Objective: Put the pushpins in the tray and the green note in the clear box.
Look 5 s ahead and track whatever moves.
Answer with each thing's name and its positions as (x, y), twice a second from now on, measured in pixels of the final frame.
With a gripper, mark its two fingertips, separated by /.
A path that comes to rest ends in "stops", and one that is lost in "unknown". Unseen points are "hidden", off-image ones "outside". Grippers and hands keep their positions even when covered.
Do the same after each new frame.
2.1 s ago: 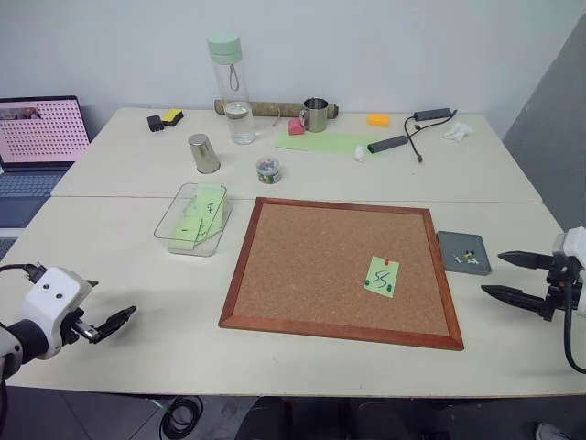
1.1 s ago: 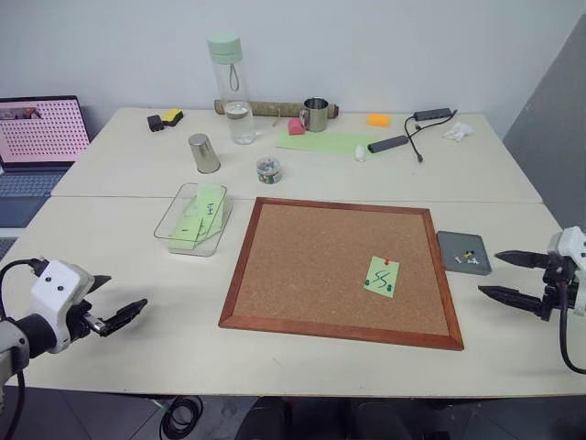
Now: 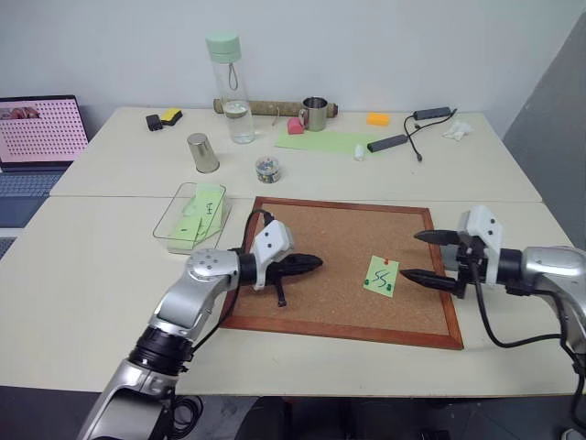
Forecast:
red pushpin: (386, 261) (387, 261) (387, 261) hidden hidden hidden hidden (473, 255) (472, 255) (472, 255) hidden
right gripper: (399, 271)/(413, 236) (384, 265)/(398, 236) (385, 262)/(391, 250) (386, 259)/(387, 255) (401, 248)/(403, 244) (453, 246)/(461, 240) (428, 268)/(440, 253) (385, 298)/(393, 274) (386, 292)/(390, 281) (389, 283)/(390, 279) (410, 258)/(412, 255)

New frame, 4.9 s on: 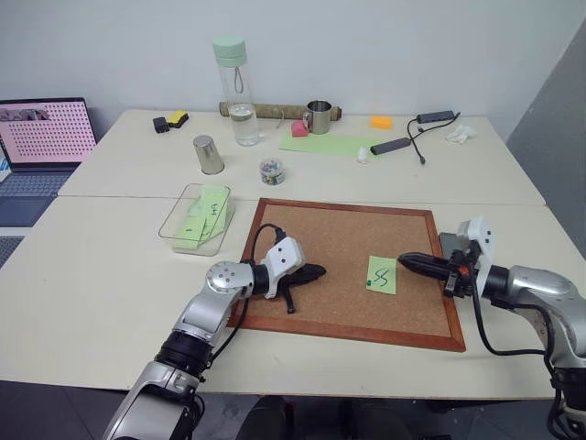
green paper note: (381, 275) (381, 275) (380, 275) (380, 275) (380, 274) (380, 274) (384, 249) (369, 238) (358, 234) (353, 237) (347, 244)
green pushpin: (369, 283) (369, 283) (367, 283) (367, 282) (367, 282) (368, 280) (371, 259) hidden hidden hidden hidden
left gripper: (326, 271)/(324, 269) (326, 272)/(324, 269) (324, 273)/(323, 270) (324, 273)/(322, 270) (324, 274)/(322, 271) (324, 274)/(322, 271) (325, 268)/(320, 261) (351, 241)/(342, 238) (368, 238)/(366, 236) (362, 238)/(361, 236) (355, 243)/(353, 241)
right gripper: (397, 259)/(399, 257) (460, 251)/(465, 247) (422, 267)/(436, 244) (372, 288)/(383, 260) (365, 284)/(370, 270) (364, 280)/(366, 276) (368, 260)/(369, 257) (355, 259)/(356, 255) (347, 260)/(347, 257) (342, 263)/(342, 259) (372, 251)/(373, 248)

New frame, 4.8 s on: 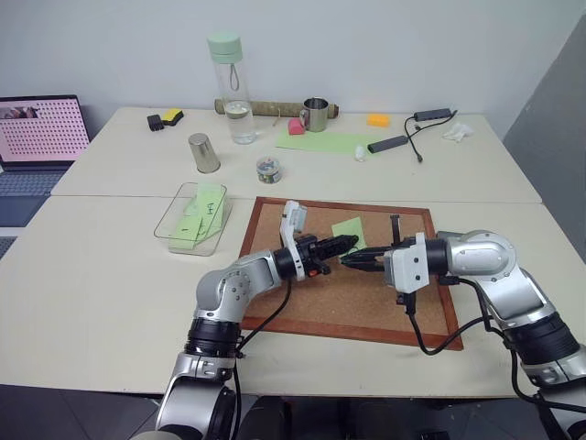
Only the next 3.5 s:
green paper note: (350, 238) (342, 252) (342, 256) (320, 237) (238, 205) (189, 213) (186, 229) (185, 228)
left gripper: (358, 238)/(356, 236) (351, 249)/(349, 247) (350, 252)/(348, 250) (328, 232)/(326, 230) (245, 201)/(243, 199) (198, 183)/(185, 181) (188, 199)/(159, 186) (161, 231)/(130, 208)
right gripper: (341, 262)/(341, 258) (420, 235)/(422, 232) (457, 242)/(469, 234) (432, 235)/(451, 207) (385, 227)/(398, 180) (364, 229)/(370, 178) (380, 237)/(390, 190) (407, 255)/(422, 213)

